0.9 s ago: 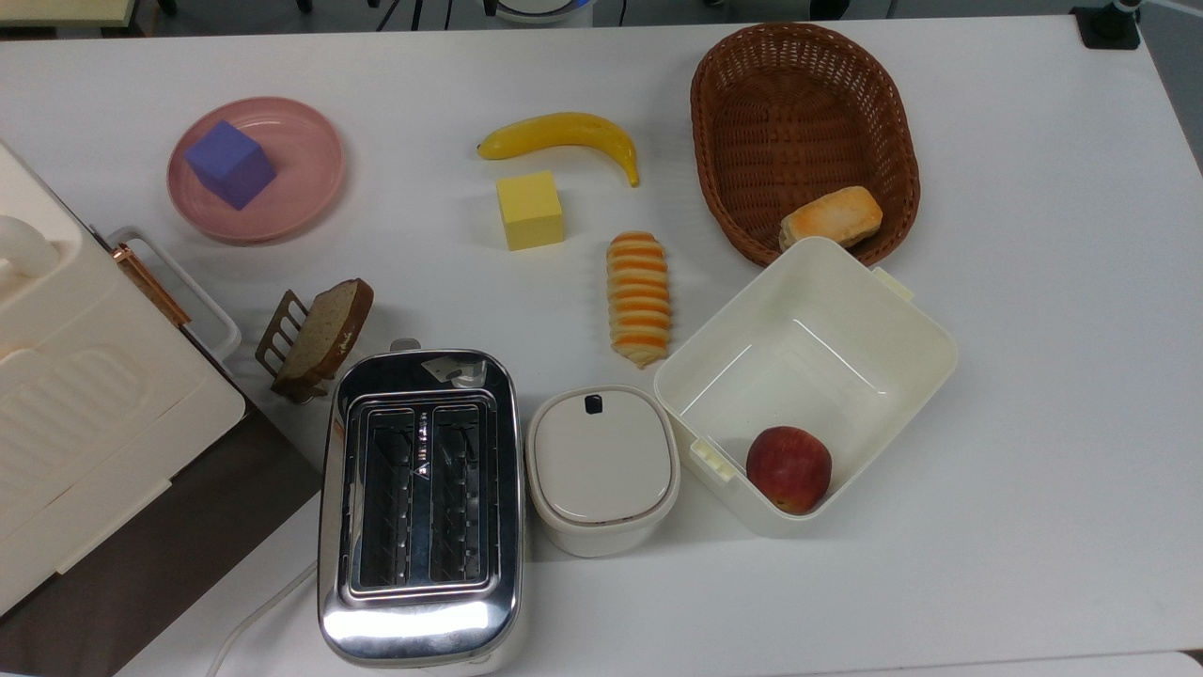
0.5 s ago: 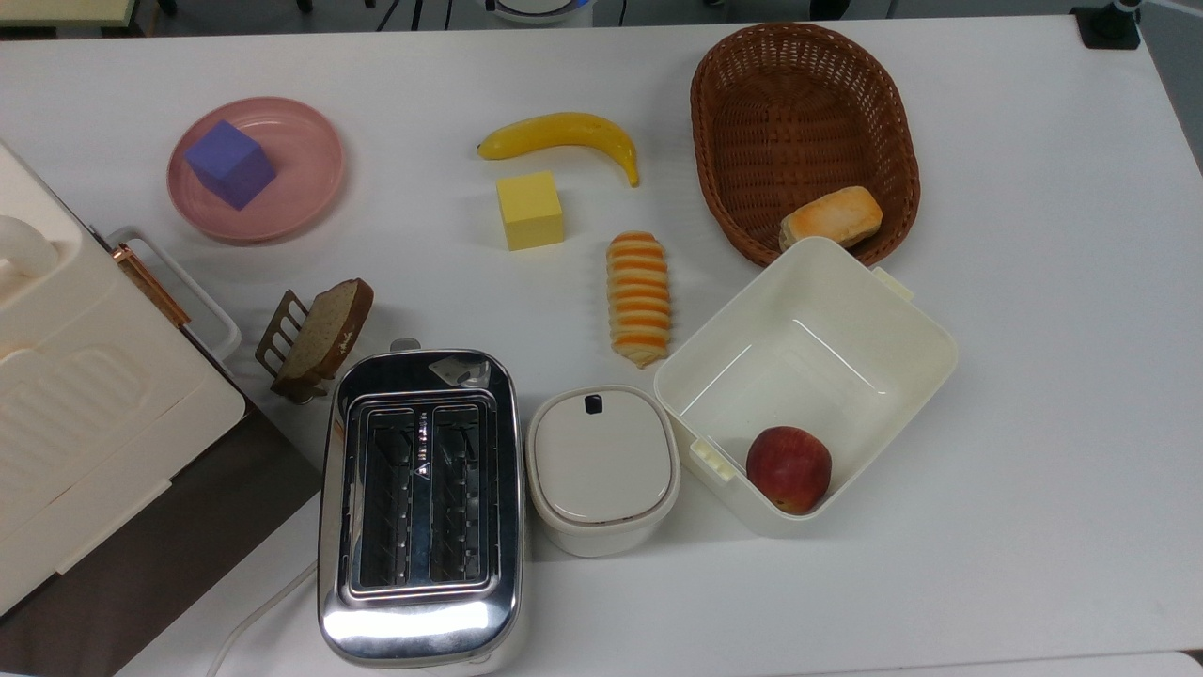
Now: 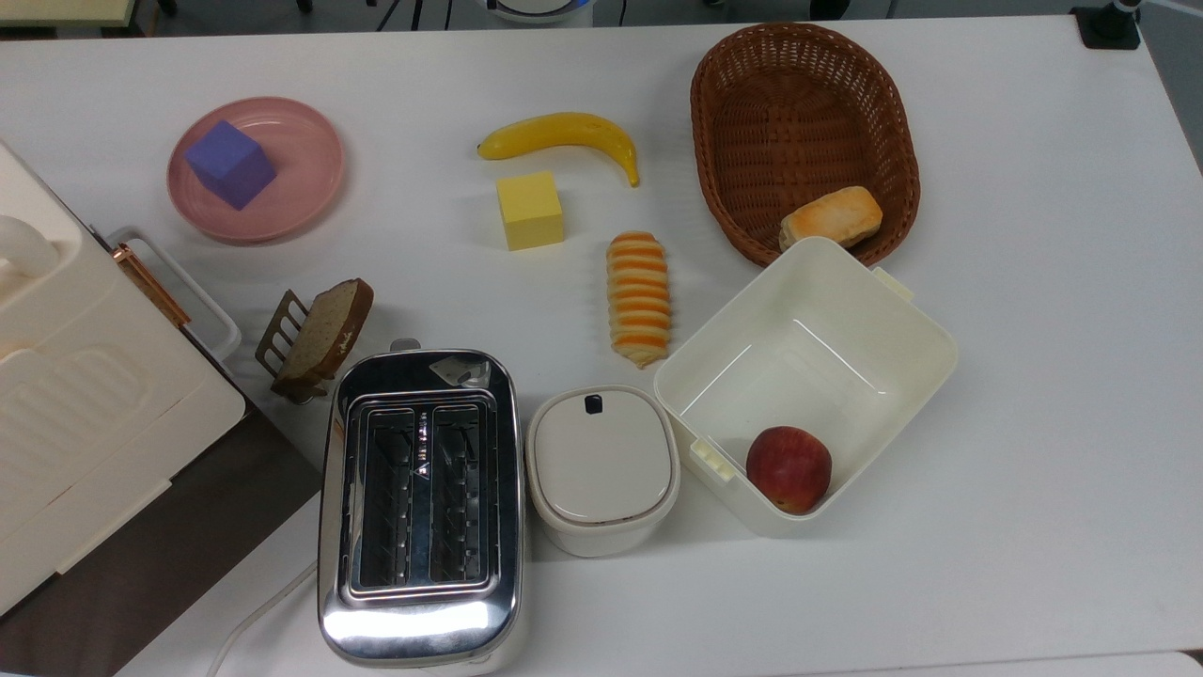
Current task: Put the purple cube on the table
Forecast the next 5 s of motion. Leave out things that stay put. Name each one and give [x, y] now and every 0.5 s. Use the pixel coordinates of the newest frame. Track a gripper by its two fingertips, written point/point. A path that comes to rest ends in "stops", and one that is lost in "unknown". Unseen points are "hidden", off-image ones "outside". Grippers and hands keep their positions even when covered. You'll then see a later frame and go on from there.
gripper: outside outside outside [227, 65]/[300, 99] [175, 61]/[222, 110] [171, 83]/[218, 137] [167, 104]/[222, 152] [178, 119]/[237, 163] [186, 133]/[246, 176] [189, 134]/[249, 176] [195, 141]/[254, 182]

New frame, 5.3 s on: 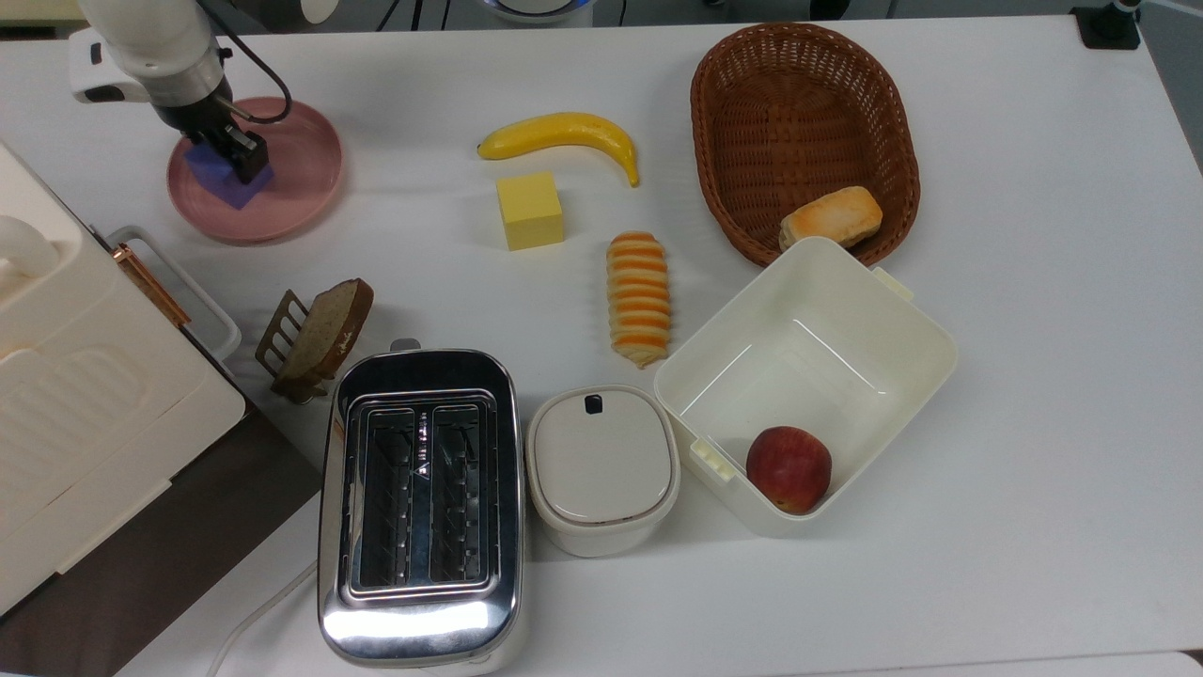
purple cube: [229, 165] [231, 159] [279, 157] [361, 177] [392, 189] [413, 268] [415, 280] stops
gripper: [210, 157]/[248, 182] [206, 156]/[242, 179] [253, 139]/[296, 159] [355, 171]/[403, 187] [368, 181]/[417, 196] [348, 181]/[431, 206] [344, 142]/[431, 167] outside/[417, 14] [349, 10]/[451, 21] [363, 18]/[465, 26] [363, 43]/[465, 46]

